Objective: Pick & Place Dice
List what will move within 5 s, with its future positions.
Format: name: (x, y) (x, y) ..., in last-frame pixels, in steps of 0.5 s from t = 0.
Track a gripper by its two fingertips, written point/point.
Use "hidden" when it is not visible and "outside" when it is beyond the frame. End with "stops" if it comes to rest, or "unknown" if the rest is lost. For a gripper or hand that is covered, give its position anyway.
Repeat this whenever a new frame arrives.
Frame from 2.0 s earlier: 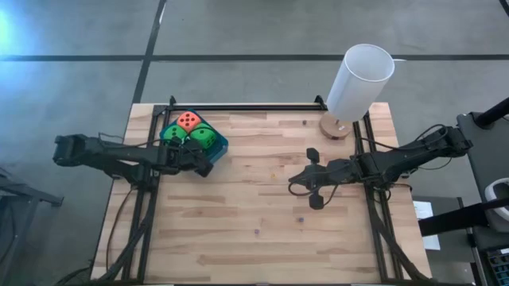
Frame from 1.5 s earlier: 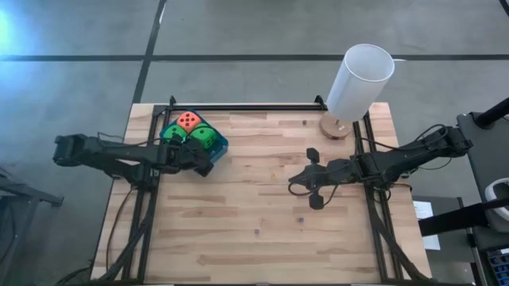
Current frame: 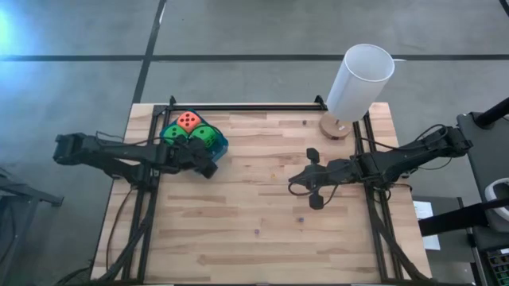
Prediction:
small yellow die: (273, 176) (273, 176) (273, 176) (273, 176) (273, 176) (271, 176) (265, 177) (253, 179) (249, 180) stops
robot's left gripper: (204, 147)/(211, 154) (214, 152)/(220, 160) (222, 157)/(227, 166) (226, 158)/(230, 168) (226, 157)/(230, 168) (226, 158)/(230, 167) (226, 158)/(230, 167) (225, 157)/(230, 168) (225, 158)/(229, 168) (225, 159)/(229, 168) (235, 167)/(238, 176)
robot's right gripper: (290, 181)/(290, 181) (290, 181)/(290, 181) (296, 184)/(296, 184) (293, 175)/(293, 175) (283, 174)/(283, 174) (277, 175)/(277, 175) (269, 177)/(269, 177) (256, 177)/(256, 177) (253, 176)/(253, 176) (268, 170)/(268, 170) (279, 173)/(279, 173)

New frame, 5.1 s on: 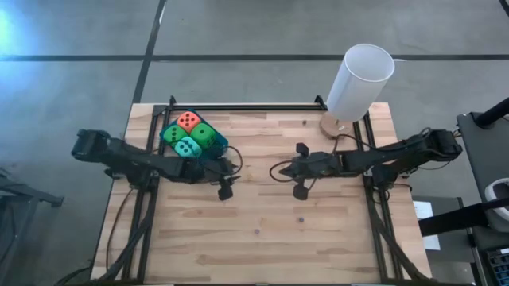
robot's left gripper: (238, 168)/(240, 177) (246, 170)/(247, 178) (249, 172)/(250, 180) stops

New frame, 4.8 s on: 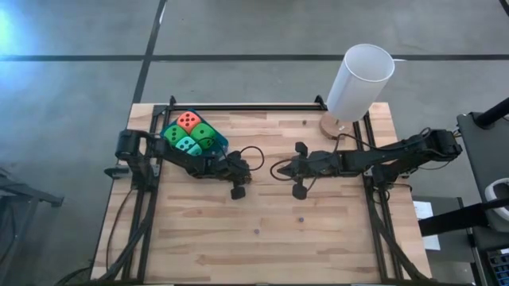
robot's left gripper: (250, 176)/(250, 179) (249, 172)/(249, 175) (239, 160)/(240, 163) (217, 148)/(219, 150) (206, 145)/(208, 147) (201, 146)/(203, 147) stops

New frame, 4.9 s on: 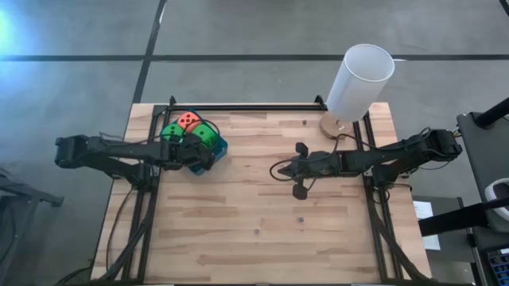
robot's left gripper: (197, 145)/(205, 149) (196, 144)/(203, 149) (194, 145)/(201, 150) (193, 145)/(201, 150) (197, 145)/(204, 150) (203, 148)/(209, 153) (219, 159)/(223, 168) (227, 173)/(229, 185) stops
robot's right gripper: (278, 172)/(278, 172) (278, 172)/(278, 172) (278, 172)/(278, 172) (278, 172)/(278, 172) (278, 172)/(278, 172) (280, 173)/(280, 173) (286, 185)/(286, 185) (279, 204)/(279, 204) (267, 225)/(267, 225) (263, 237)/(263, 237) (261, 240)/(261, 240)

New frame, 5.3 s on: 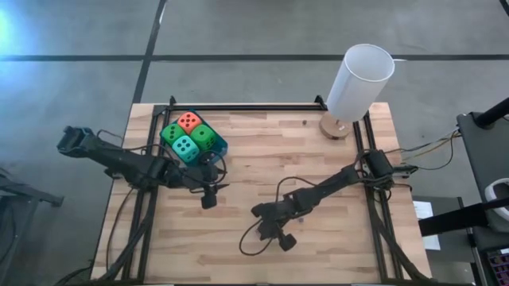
small purple die: (257, 231) (257, 231) (255, 230) (252, 224) (249, 216) stops
robot's left gripper: (227, 173)/(229, 185) (227, 173)/(229, 184) (227, 174)/(229, 184) (227, 173)/(229, 185) (227, 173)/(229, 185) (227, 174)/(229, 184) (235, 186)/(234, 197) (246, 206)/(243, 216) (247, 208)/(247, 218) stops
robot's right gripper: (261, 240)/(261, 240) (261, 240)/(261, 240) (258, 234)/(258, 234) (255, 227)/(255, 227) (251, 214)/(251, 214) (258, 215)/(258, 215) (273, 210)/(273, 210) stops

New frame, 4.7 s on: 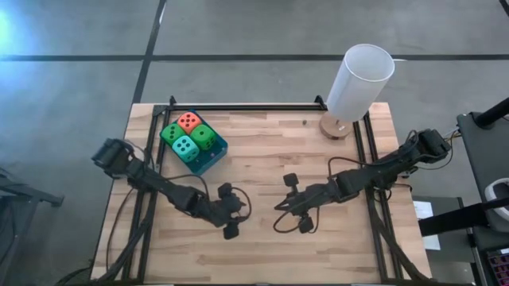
small purple die: (248, 214) (248, 214) (248, 214) (248, 214) (248, 214) (248, 214) (248, 214) (248, 214) (247, 214) (246, 213) (237, 199)
robot's left gripper: (246, 206)/(248, 218) (247, 206)/(249, 216) (249, 208)/(251, 218) (247, 210)/(249, 222) (247, 209)/(250, 221) (248, 208)/(251, 219) (250, 214)/(250, 218) (249, 214)/(250, 217) (249, 215)/(250, 218) (249, 214)/(249, 217) (242, 202)/(242, 205)

